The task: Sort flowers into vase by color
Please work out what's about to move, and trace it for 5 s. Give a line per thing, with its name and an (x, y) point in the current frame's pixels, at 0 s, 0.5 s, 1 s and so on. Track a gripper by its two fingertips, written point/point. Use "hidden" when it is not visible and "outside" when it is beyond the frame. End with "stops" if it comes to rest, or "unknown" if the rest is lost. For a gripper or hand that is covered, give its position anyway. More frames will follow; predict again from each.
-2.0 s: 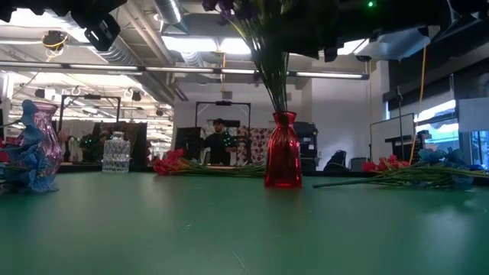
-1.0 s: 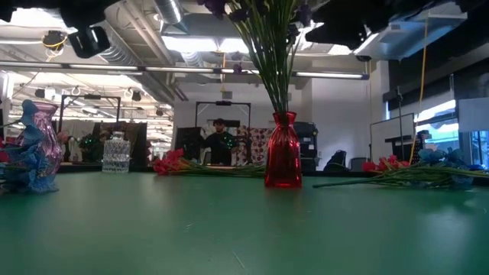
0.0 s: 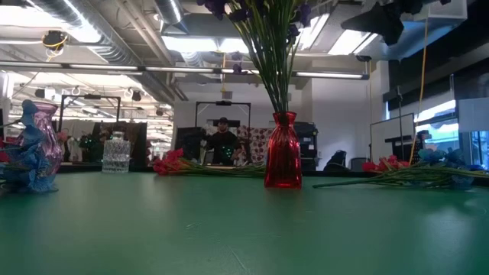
red flower bunch: (6, 155) (6, 155) (6, 155) (6, 155) (5, 152) (27, 121) (69, 66) (110, 10) (137, 23) (134, 42) (132, 58)
robot's left gripper: outside outside outside outside outside outside outside outside (142, 15)/(143, 14) (131, 39)/(132, 39) (133, 59)/(134, 60)
robot's right gripper: outside/(341, 28) (356, 12)/(351, 42) (364, 37)/(358, 59) (369, 41)/(363, 64) (368, 40)/(363, 64) (373, 36)/(367, 64) (372, 36)/(367, 64) (371, 35)/(368, 66) (369, 34)/(370, 66) (360, 41)/(362, 67) (355, 46)/(359, 66)

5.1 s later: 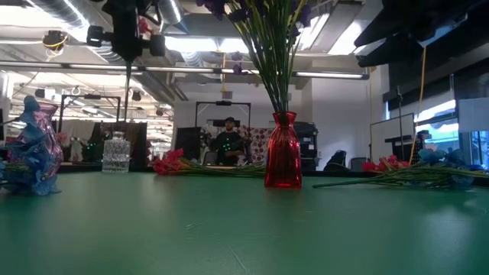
red flower bunch: (132, 61) (131, 54) (131, 62) (131, 74) (131, 89) (130, 98) stops
robot's left gripper: (134, 60)/(135, 60) (134, 51)/(135, 51) (130, 57)/(131, 57) (135, 71)/(136, 71) (133, 80)/(138, 81) (129, 87)/(139, 88) (143, 82)/(154, 78) (157, 113)/(168, 110) (179, 148)/(187, 145) (191, 163)/(198, 159) (189, 173)/(196, 168)

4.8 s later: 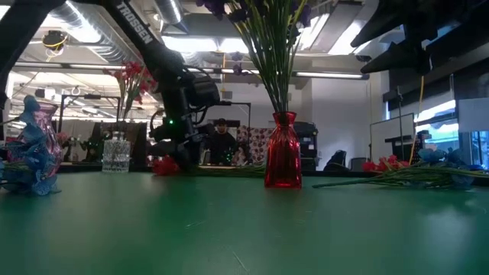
red flower bunch: (195, 168) (195, 168) (175, 109) (154, 50) (122, 15) (120, 38) (113, 29) (119, 29) (120, 37) (118, 46) (118, 45)
robot's left gripper: (190, 172)/(197, 168) (192, 172)/(194, 171) (194, 125)/(195, 125) (176, 61)/(176, 61) (127, 17)/(127, 17) (121, 41)/(122, 41) (117, 20)/(118, 20) (124, 19)/(125, 19) (126, 27)/(127, 27) (124, 36)/(125, 36) (124, 35)/(125, 35)

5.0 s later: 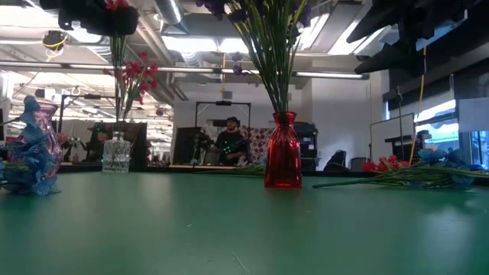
red flower bunch: (118, 45) (119, 58) (117, 75) (111, 86) stops
robot's left gripper: (124, 35)/(125, 35) (125, 47)/(126, 47) (122, 64)/(123, 64) (106, 72)/(117, 73) (100, 85)/(113, 83) (100, 83)/(114, 81) (96, 64)/(110, 61) (92, 37)/(106, 31) outside outside outside
robot's right gripper: (345, 45)/(355, 73) (345, 44)/(355, 73) (345, 44)/(355, 73) (346, 43)/(356, 73) (345, 44)/(355, 73) (345, 44)/(355, 73) (345, 45)/(355, 73) (347, 48)/(356, 75) (346, 46)/(353, 69) (347, 58)/(360, 72) (360, 74)/(379, 87)

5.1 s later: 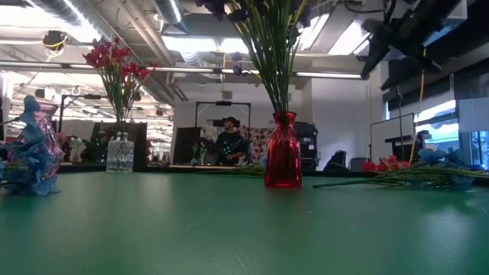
red flower bunch: (391, 167) (391, 167) (391, 167) (391, 168) (377, 141) hidden hidden hidden hidden hidden hidden
blue flower bunch: (432, 166) (432, 166) (432, 166) (432, 166) (423, 158) stops
robot's right gripper: (362, 77)/(382, 89) (384, 127)/(406, 128) (395, 163)/(409, 162) (394, 183)/(409, 184) (382, 153)/(384, 153) (345, 37)/(345, 37) outside outside outside outside outside

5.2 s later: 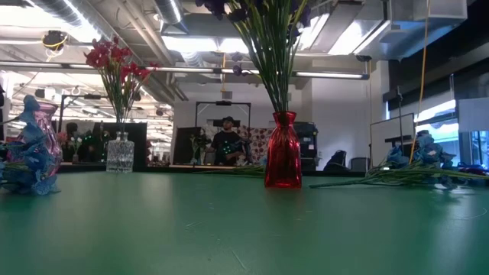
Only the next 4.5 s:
red flower bunch: hidden hidden hidden hidden (161, 42) (156, 41) (152, 48) (156, 54) (156, 61) (154, 68)
robot's left gripper: outside outside outside (170, 14)/(170, 14) (161, 68)/(161, 68) (160, 59)/(160, 59) (155, 64)/(155, 64) (161, 63)/(161, 63) (160, 76)/(160, 76) (156, 80)/(156, 80)
robot's right gripper: outside outside outside outside outside outside (287, 26)/(293, 42) (291, 44)/(298, 57) (293, 48)/(300, 61) (293, 48)/(300, 62)

